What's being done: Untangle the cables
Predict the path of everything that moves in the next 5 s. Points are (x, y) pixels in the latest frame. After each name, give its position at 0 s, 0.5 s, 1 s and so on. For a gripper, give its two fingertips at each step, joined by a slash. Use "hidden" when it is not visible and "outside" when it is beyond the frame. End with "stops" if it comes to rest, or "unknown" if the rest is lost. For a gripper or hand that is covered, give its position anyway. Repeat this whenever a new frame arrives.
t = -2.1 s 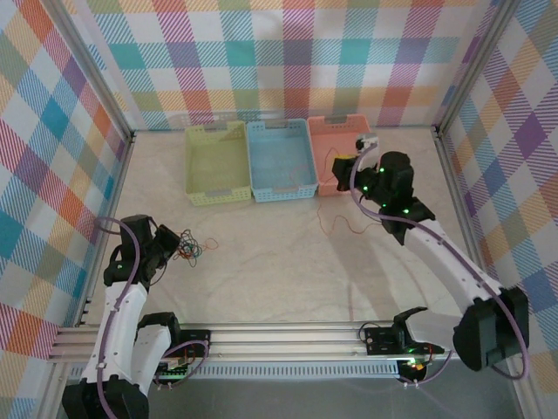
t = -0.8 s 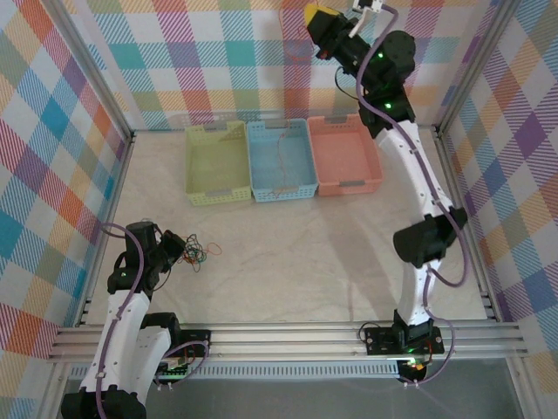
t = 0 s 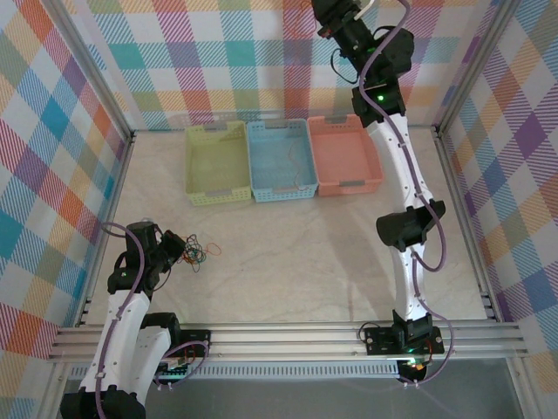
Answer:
orange cable: (296, 79) (304, 52) (292, 65) (279, 133) (279, 162) stops
orange cable: (198, 250) (198, 250) (198, 250) (198, 250) (200, 251) (213, 250) (226, 249) (235, 246) (242, 242) (247, 238) (247, 234)
green cable: (194, 253) (194, 253) (194, 253) (194, 253) (196, 254) (209, 252) (222, 250) (232, 245) (240, 239) (246, 234) (247, 233)
black cable: (192, 249) (192, 249) (192, 249) (192, 249) (194, 250) (207, 247) (220, 245) (231, 241) (239, 236) (245, 232) (245, 231)
robot's left gripper: (180, 242)/(180, 241) (180, 242)/(180, 241) (180, 242)/(180, 241) (180, 242)/(181, 241) (182, 242)/(183, 241) (184, 242)/(184, 242) (202, 238)/(203, 238) (230, 219)/(230, 219) (234, 220)/(235, 220) (238, 221)/(239, 221) (228, 223)/(229, 222)
robot's right gripper: outside outside outside (283, 56)/(283, 56) (281, 133)/(283, 133) (280, 137)/(291, 137) (296, 165)/(305, 161) (272, 239)/(277, 225) (260, 263)/(263, 246) (256, 255)/(258, 247) (278, 224)/(278, 223)

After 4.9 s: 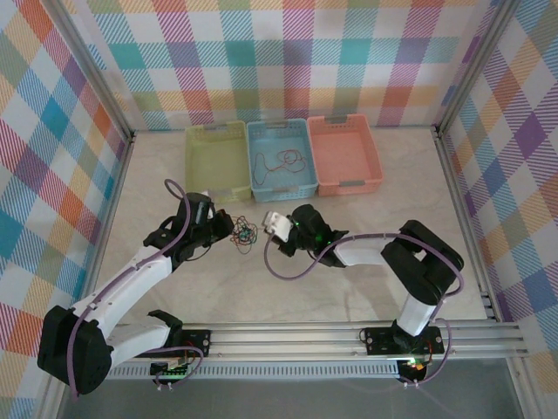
orange cable: (246, 235) (254, 230) (264, 231) (275, 233) (279, 232) (279, 233) (279, 232) (277, 224) (276, 212) (280, 206) (288, 208)
green cable: (245, 233) (253, 231) (264, 234) (278, 233) (282, 231) (281, 232) (278, 232) (268, 229) (248, 219) (227, 209) (222, 208)
black cable: (243, 231) (250, 230) (262, 232) (276, 232) (280, 230) (280, 230) (276, 231) (266, 228) (246, 218) (224, 210) (218, 209)
robot's left gripper: (230, 222)/(231, 222) (232, 219)/(233, 218) (242, 228)/(243, 227) (230, 237)/(244, 231) (265, 222)/(280, 220) (271, 225)/(286, 224) (277, 229)/(279, 228) (264, 224)/(264, 224) (241, 215)/(241, 215) (210, 211)/(210, 211) (200, 209)/(200, 209)
robot's right gripper: (270, 232)/(270, 232) (292, 209)/(292, 208) (296, 210)/(296, 210) (300, 213)/(301, 212) (300, 213)/(300, 213) (300, 213)/(300, 213) (300, 213)/(300, 212) (311, 207)/(311, 207) (338, 199)/(339, 199) (368, 203)/(369, 203) (396, 215)/(397, 215)

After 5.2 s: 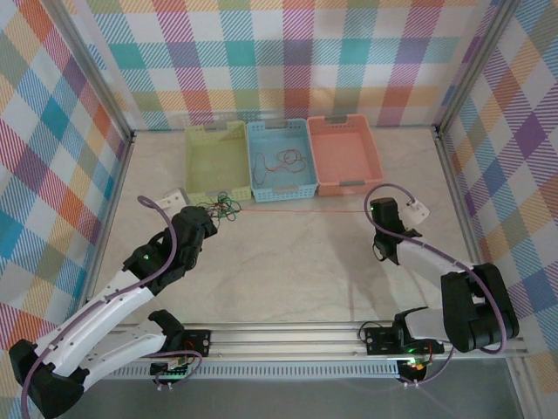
orange cable: (289, 210) (291, 214) (282, 226) (271, 231) (275, 231) (276, 230) (278, 227) (281, 224) (279, 227) (282, 225) (293, 217)
green cable: (222, 208) (223, 211) (234, 215) (238, 213) (242, 215) (242, 214) (245, 212) (248, 211) (249, 214) (253, 212) (258, 209)
black cable: (218, 209) (220, 211) (232, 214) (236, 212) (240, 214) (241, 213) (242, 212) (244, 212) stops
robot's left gripper: (196, 210)/(197, 209) (204, 210)/(205, 210) (220, 210)/(220, 209) (224, 208)/(224, 208) (228, 210)/(228, 210) (229, 209)/(229, 209) (228, 209)/(229, 209) (231, 209)/(231, 209) (237, 210)/(237, 210) (239, 209)/(240, 209) (234, 209)/(235, 209)
robot's right gripper: (401, 219)/(402, 220) (389, 210)/(393, 213) (348, 199)/(365, 202) (296, 216)/(307, 207) (261, 240)/(266, 225) (261, 234)/(265, 227) (276, 220)/(277, 220) (276, 220)/(276, 219) (268, 232)/(275, 222) (267, 231)/(269, 227) (280, 218)/(281, 218)

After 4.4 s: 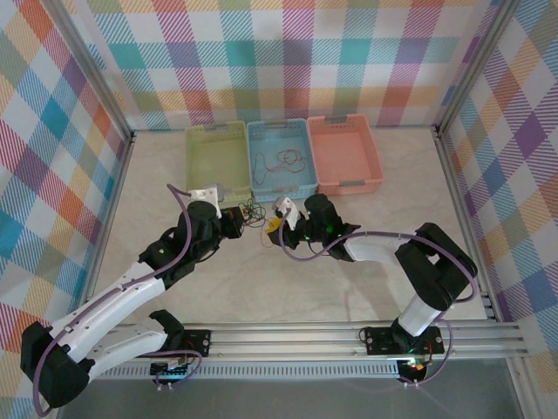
orange cable: (280, 227) (291, 219) (312, 209) (341, 201) (341, 196) (314, 181) (268, 155) (257, 119) (254, 111) (262, 128) (267, 123)
green cable: (252, 213) (257, 210) (251, 209) (225, 214) (221, 218) (228, 221) (230, 222) stops
black cable: (249, 212) (248, 210) (239, 210) (220, 214) (219, 217) (225, 219) (228, 220) stops
robot's left gripper: (239, 209)/(240, 209) (237, 209)/(238, 209) (221, 210)/(222, 210) (205, 209)/(205, 209) (210, 212)/(210, 211) (216, 214)/(217, 214) stops
robot's right gripper: (266, 232)/(270, 226) (275, 221)/(276, 221) (313, 201)/(314, 201) (348, 200)/(348, 200) (346, 197)/(347, 197) (331, 152)/(331, 152) (297, 102)/(298, 101) (275, 62)/(276, 62) (263, 61)/(264, 61) (277, 69)/(278, 68) (290, 57)/(290, 57)

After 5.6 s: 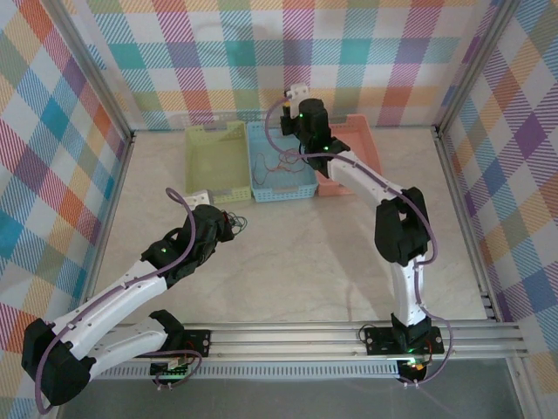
green cable: (235, 223) (239, 224) (257, 222) (263, 222) (268, 224) (270, 224) (276, 219) (284, 211) stops
black cable: (232, 222) (236, 223) (253, 220) (260, 221) (265, 223) (267, 223) (269, 220) (270, 214) (266, 213) (260, 214) (254, 214)
robot's left gripper: (222, 216)/(222, 215) (227, 216)/(228, 216) (247, 212)/(248, 212) (255, 213)/(256, 213) (259, 214)/(260, 214) (263, 215)/(263, 215) (263, 215)/(264, 215) (248, 215)/(248, 215) (224, 212)/(224, 212) (204, 212)/(204, 212) (199, 213)/(199, 212)
robot's right gripper: (290, 104)/(291, 104) (289, 152)/(301, 147) (294, 210)/(301, 202) (283, 227)/(289, 218) (280, 225)/(285, 218) (277, 226)/(282, 220) (290, 218)/(290, 218) (314, 205)/(315, 204) (333, 204)/(334, 204) (352, 204)/(353, 204) (368, 206)/(368, 206)

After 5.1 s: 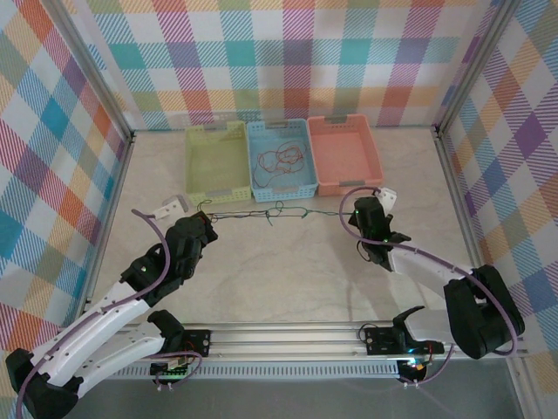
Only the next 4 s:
green cable: (283, 213) (285, 213) (281, 223) (275, 237) stops
black cable: (253, 214) (260, 216) (266, 220) (256, 229) stops
robot's left gripper: (199, 213)/(199, 213) (212, 214)/(212, 214) (224, 210)/(224, 210) (229, 212)/(229, 212) stops
robot's right gripper: (369, 207)/(370, 207) (360, 207)/(363, 208) (341, 203)/(353, 204) (329, 207)/(340, 206) (311, 215)/(322, 211) (307, 226)/(318, 219) (303, 231)/(313, 224) (301, 230)/(310, 222) (303, 235)/(311, 225)

